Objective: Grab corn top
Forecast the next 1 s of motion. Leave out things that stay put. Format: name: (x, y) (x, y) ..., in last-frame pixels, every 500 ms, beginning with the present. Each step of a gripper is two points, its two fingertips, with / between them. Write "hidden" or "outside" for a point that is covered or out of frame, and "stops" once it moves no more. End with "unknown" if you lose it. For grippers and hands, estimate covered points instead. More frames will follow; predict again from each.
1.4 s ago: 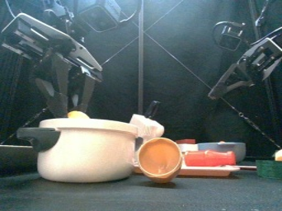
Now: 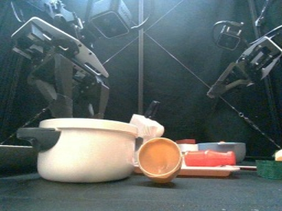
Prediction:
robot's left gripper: (105, 121)/(71, 110) (111, 135)/(77, 132) (110, 139)/(77, 137)

